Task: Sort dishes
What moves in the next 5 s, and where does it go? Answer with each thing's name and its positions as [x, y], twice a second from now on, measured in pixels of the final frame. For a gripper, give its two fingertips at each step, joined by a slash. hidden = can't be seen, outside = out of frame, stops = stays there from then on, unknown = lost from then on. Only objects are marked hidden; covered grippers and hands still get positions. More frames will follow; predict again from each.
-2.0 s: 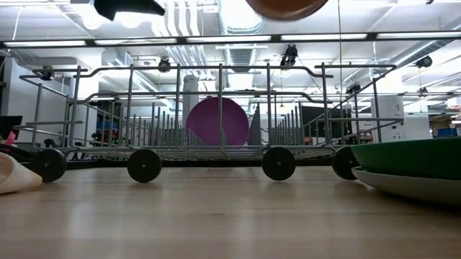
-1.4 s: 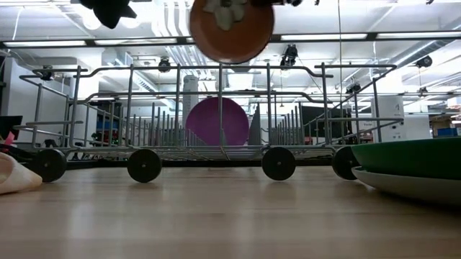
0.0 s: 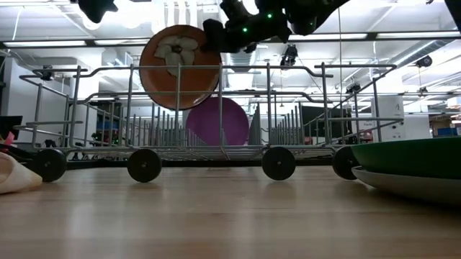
orange plate with white flower: [180, 68] [176, 77] [176, 81] [175, 90] [174, 101] [181, 106] stops
robot's right gripper: [204, 48]/[204, 48] [200, 56]/[200, 56] [200, 59]/[200, 59] [198, 67]/[198, 67] [195, 76]/[195, 76] [194, 74]/[196, 74] [192, 73]/[195, 73] [189, 71]/[194, 69] [189, 65]/[196, 62] [192, 56]/[199, 54] [206, 59]/[210, 60]

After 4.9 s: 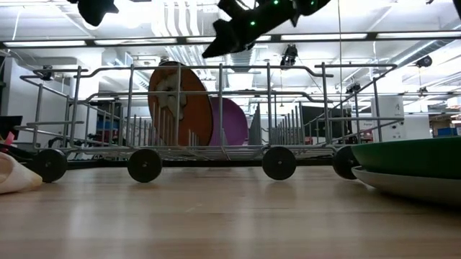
orange plate with white flower: [181, 106] [181, 106] [181, 106] [181, 106] [180, 105] [179, 103] [176, 98] [172, 94] [169, 95] [164, 98] [160, 103]
robot's right gripper: [204, 56]/[210, 56] [206, 60]/[209, 64] [202, 62]/[208, 64] [199, 74]/[208, 74] [198, 92]/[207, 90] [202, 79]/[202, 79] [195, 66]/[195, 66] [192, 69]/[192, 69] [190, 67]/[190, 67] [185, 72]/[185, 72] [182, 80]/[182, 80]

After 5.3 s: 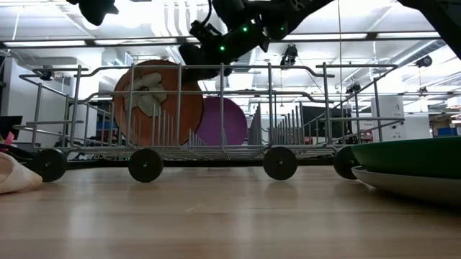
robot's left gripper: [119, 8]/[119, 8] [119, 8]/[119, 8] [119, 8]/[119, 8] outside outside outside outside outside outside outside outside
robot's right gripper: [180, 79]/[181, 79] [178, 73]/[183, 73] [182, 73]/[187, 73] [222, 69]/[225, 70] [282, 49]/[282, 52] [340, 42]/[339, 45] [440, 53]/[438, 58] outside outside outside outside

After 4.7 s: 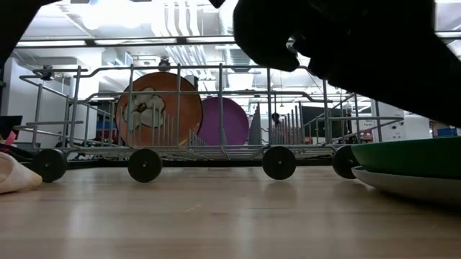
yellow patterned plate: hidden hidden [438, 140] [439, 126] [439, 111] [437, 97] [436, 84] [435, 76] hidden hidden hidden

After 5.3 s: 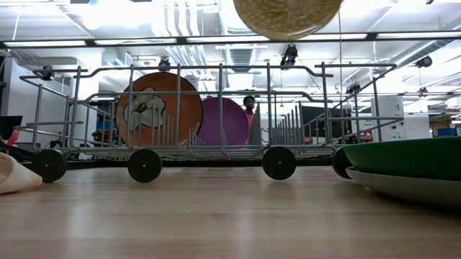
yellow patterned plate: [287, 0] [272, 37] [262, 68] [262, 82] [267, 96] [267, 107] [269, 115] [268, 116] stops
robot's right gripper: outside [283, 17]/[283, 17] [268, 51]/[268, 51] [270, 62]/[270, 62] [272, 74]/[272, 74] [273, 86]/[273, 86] [274, 95]/[274, 95] [275, 96]/[275, 96] [274, 92]/[275, 92] [274, 82]/[277, 83] [283, 59]/[286, 60]

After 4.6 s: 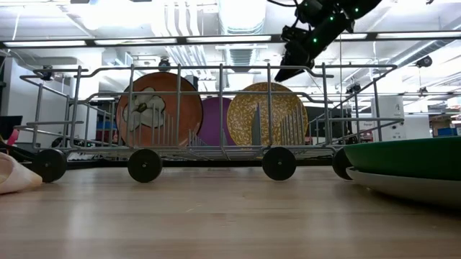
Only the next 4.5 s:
robot's right gripper: [275, 80]/[278, 81] [288, 53]/[291, 55] [326, 29]/[327, 36] [371, 53]/[370, 62] [432, 44]/[426, 55] outside outside outside outside outside

